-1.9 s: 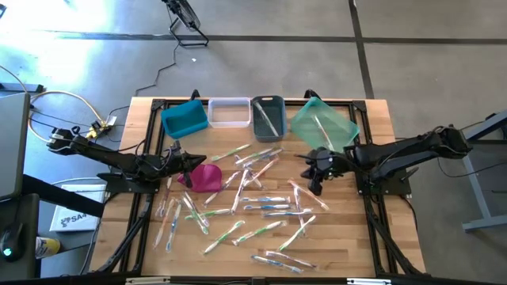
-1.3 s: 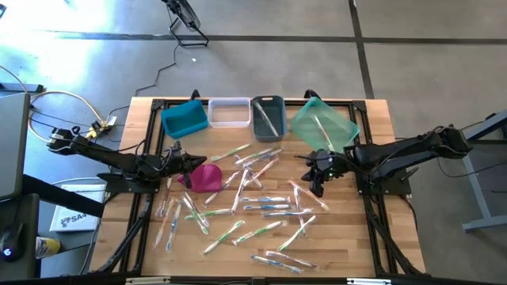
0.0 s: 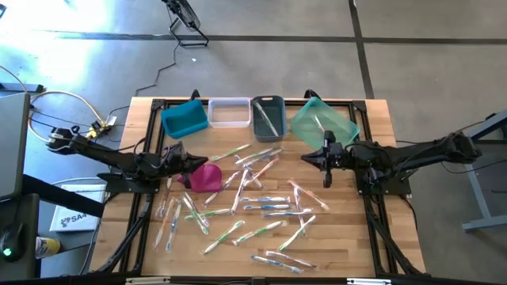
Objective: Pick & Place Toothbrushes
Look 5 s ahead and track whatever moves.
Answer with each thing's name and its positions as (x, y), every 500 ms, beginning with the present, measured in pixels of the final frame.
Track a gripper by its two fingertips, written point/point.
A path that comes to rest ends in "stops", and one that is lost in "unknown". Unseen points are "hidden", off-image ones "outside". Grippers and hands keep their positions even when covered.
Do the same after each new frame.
robot's left gripper: (209, 159)/(209, 159) (219, 163)/(219, 163) (226, 164)/(226, 164) (226, 164)/(226, 164) (226, 163)/(226, 165) (225, 161)/(227, 168) (225, 162)/(227, 168) (227, 165)/(230, 171) (231, 164)/(234, 170) stops

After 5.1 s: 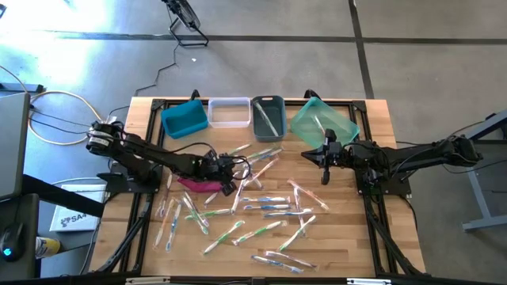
wrapped brown and white toothbrush: (222, 188) (222, 188) (222, 188) (222, 188) (224, 187) (226, 187) (228, 180) (231, 170) (230, 170) (228, 170) (230, 161)
robot's left gripper: (231, 168)/(234, 173) (230, 171)/(233, 176) (233, 173)/(236, 178) (235, 174)/(238, 178) (236, 177)/(236, 177) (240, 176)/(240, 177) (246, 166)/(246, 166) (250, 154)/(250, 154) (247, 152)/(247, 152) (244, 155)/(244, 155) (242, 147)/(242, 147)

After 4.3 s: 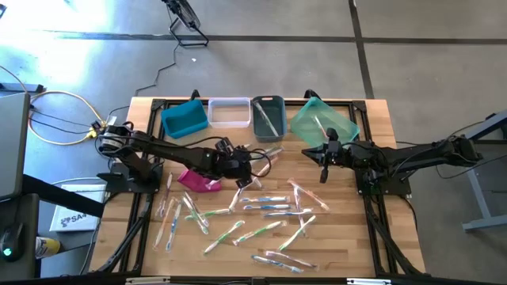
wrapped brown and white toothbrush: (227, 173) (229, 165) (232, 156) (233, 143) (234, 123) (234, 104) (233, 98) (232, 103) (231, 107) (231, 112) (231, 115)
robot's left gripper: (244, 156)/(244, 156) (243, 152)/(243, 152) (242, 141)/(242, 141) (249, 126)/(249, 126) (253, 98)/(253, 98) (245, 80)/(245, 80) (250, 89)/(250, 89) (245, 95)/(245, 95) (243, 96)/(244, 98) (242, 94)/(244, 97) (242, 108)/(242, 108)

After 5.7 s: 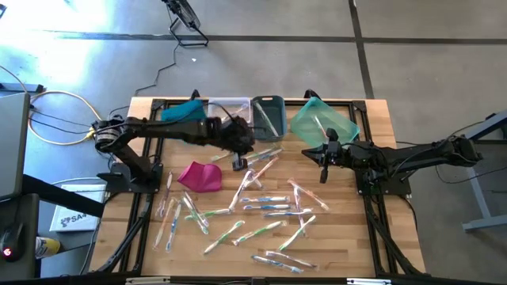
robot's left gripper: (253, 149)/(253, 149) (260, 151)/(260, 151) (259, 153)/(259, 154) (240, 150)/(240, 150) (233, 148)/(233, 148) (233, 148)/(233, 148) (233, 149)/(233, 149) (228, 141)/(231, 147) stops

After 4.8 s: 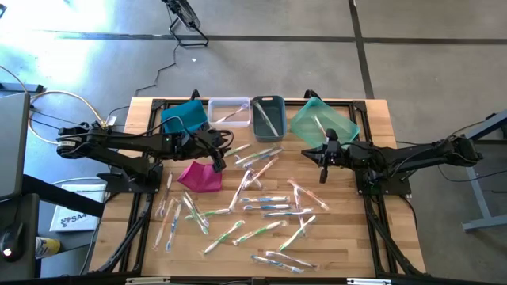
robot's left gripper: (228, 140)/(231, 147) (228, 140)/(231, 147) (222, 139)/(225, 145) (224, 147)/(227, 154) (224, 152)/(227, 158) (223, 153)/(227, 159) (223, 154)/(227, 160) (223, 154)/(226, 160) (225, 157)/(225, 158) (227, 155)/(227, 155) (225, 150)/(226, 150)

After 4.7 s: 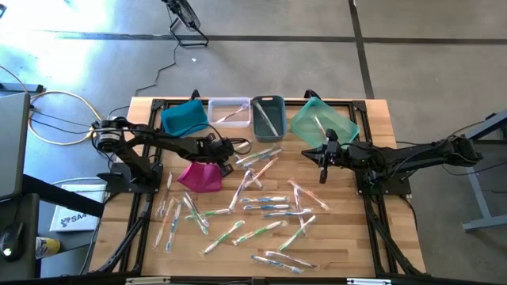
wrapped green and white toothbrush: (231, 152) (234, 141) (243, 123) (249, 116) (254, 108) (261, 105) (267, 102) (266, 104) (268, 107) (270, 116) (271, 120)
robot's left gripper: (227, 154)/(227, 154) (226, 146)/(226, 146) (236, 131)/(236, 131) (242, 121)/(242, 121) (250, 118)/(250, 118) (261, 107)/(261, 107) (263, 110)/(263, 110) (264, 112)/(264, 112) (264, 114)/(265, 115) (262, 112)/(266, 116) (265, 116)/(268, 119)

